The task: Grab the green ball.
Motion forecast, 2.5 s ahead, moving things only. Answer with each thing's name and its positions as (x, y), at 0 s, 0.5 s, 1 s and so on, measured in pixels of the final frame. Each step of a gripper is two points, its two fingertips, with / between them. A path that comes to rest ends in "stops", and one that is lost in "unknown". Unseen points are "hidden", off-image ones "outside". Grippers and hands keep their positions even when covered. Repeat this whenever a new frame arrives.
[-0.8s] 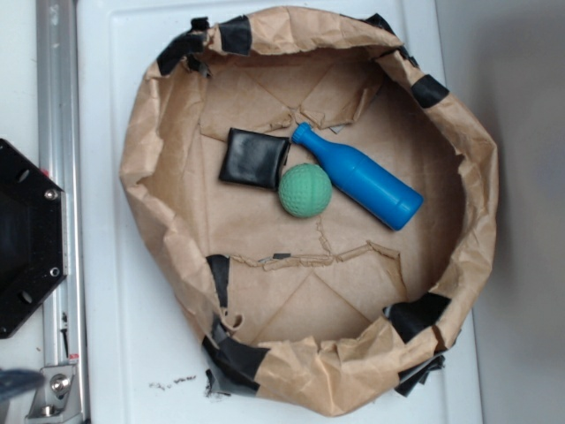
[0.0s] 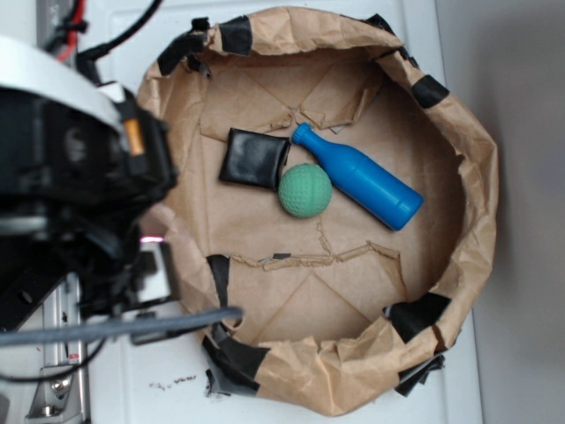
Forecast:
green ball: (305, 190) (305, 190) hidden (300, 209) (284, 207) (270, 183)
blue plastic bottle: (362, 180) (362, 180) (362, 180) (366, 185) (356, 195) (351, 197)
black leather wallet: (254, 159) hidden (254, 159) (237, 160) hidden (233, 160)
black robot gripper: (146, 146)/(157, 265) (260, 146)/(265, 239) (309, 148)/(316, 231) (302, 178)/(310, 232) (285, 178)/(294, 235) (273, 148)/(282, 218)

